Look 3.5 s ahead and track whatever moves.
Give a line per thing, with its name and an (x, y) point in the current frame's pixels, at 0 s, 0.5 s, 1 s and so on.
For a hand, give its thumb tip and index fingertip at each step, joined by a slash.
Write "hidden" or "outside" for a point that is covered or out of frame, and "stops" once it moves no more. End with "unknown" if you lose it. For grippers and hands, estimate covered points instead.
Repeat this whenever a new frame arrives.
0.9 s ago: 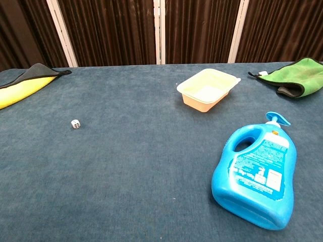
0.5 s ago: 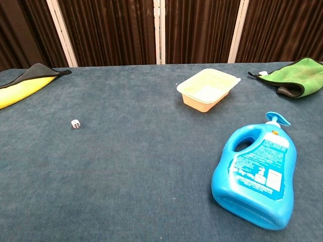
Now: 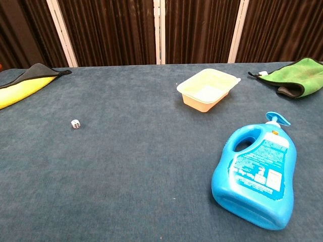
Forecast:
small white die: (76, 124) (76, 124) (76, 124) (76, 124) (75, 124) (88, 112) (117, 106) (141, 125)
robot hand: outside (43, 118)/(63, 100) (62, 124)/(78, 111) (71, 128)/(82, 118) (72, 128)/(79, 121) (86, 116)/(93, 108) (110, 101)/(121, 91) (90, 95)/(114, 69)

